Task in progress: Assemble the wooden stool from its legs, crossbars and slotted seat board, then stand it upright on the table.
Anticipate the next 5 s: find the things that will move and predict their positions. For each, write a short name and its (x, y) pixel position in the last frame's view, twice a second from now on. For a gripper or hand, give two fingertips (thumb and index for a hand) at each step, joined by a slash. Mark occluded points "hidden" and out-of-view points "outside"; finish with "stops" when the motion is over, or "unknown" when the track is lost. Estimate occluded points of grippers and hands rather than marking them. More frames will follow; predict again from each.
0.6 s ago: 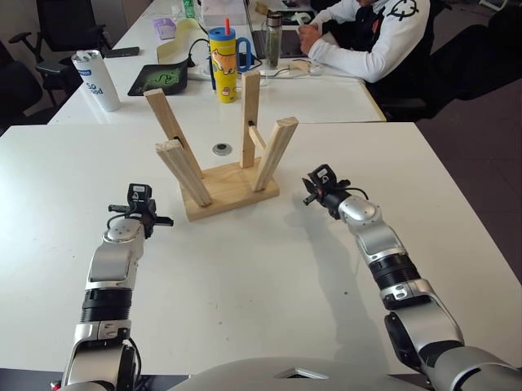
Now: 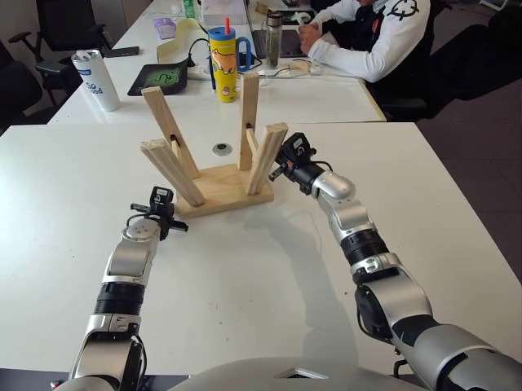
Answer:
wooden stool: (219, 157) (229, 162) (240, 167) (247, 172) (246, 164) (240, 158) (233, 159) (224, 161) (228, 161) (243, 159) (248, 150)
left gripper: (166, 198)/(170, 199) (176, 203)/(179, 205) (185, 209)/(188, 211) (193, 214)/(196, 216) (194, 200)/(197, 202) (197, 172)/(200, 175) (186, 141)/(189, 143) (112, 128)/(116, 129) (163, 188)/(165, 191) (191, 204)/(193, 206) (193, 191)/(196, 194)
right gripper: (272, 152)/(274, 149) (285, 175)/(287, 173) (297, 199)/(300, 197) (302, 214)/(305, 211) (303, 206)/(305, 204) (298, 184)/(301, 181) (292, 164)/(294, 162) (298, 169)/(300, 166) (300, 178)/(303, 175) (306, 190)/(309, 187) (308, 181)/(311, 179)

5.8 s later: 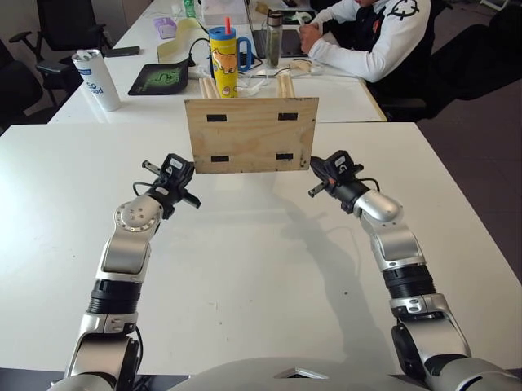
wooden stool: (250, 132) (254, 119) (256, 130) (242, 130) stops
left gripper: (191, 163)/(194, 165) (186, 127)/(189, 130) (183, 110)/(186, 112) (148, 139)/(152, 140) (162, 171)/(166, 172) (174, 195)/(178, 196) (176, 187)/(181, 187) (181, 179)/(185, 180) (187, 174)/(190, 174) (188, 167)/(191, 168) (188, 167)/(192, 168)
right gripper: (309, 160)/(312, 156) (322, 124)/(325, 122) (329, 100)/(332, 98) (328, 119)/(331, 117) (329, 155)/(332, 154) (329, 184)/(333, 183) (328, 184)/(331, 183) (327, 184)/(330, 183) (325, 182)/(328, 182) stops
human hand on the left: (304, 25)/(299, 29) (304, 25)/(299, 29) (304, 25)/(299, 29) (304, 25)/(299, 29) (305, 25)/(300, 28) (305, 24)/(300, 26) (303, 22)/(296, 20) (302, 20)/(293, 15) stops
human hand on the right: (302, 27)/(299, 32) (301, 27)/(298, 32) (301, 27)/(298, 32) (301, 27)/(299, 32) (302, 27)/(299, 32) (304, 29)/(301, 34) (309, 37)/(307, 45) (312, 43)/(311, 52) (312, 43)/(311, 52) (314, 43)/(313, 53) (319, 44)/(320, 55)

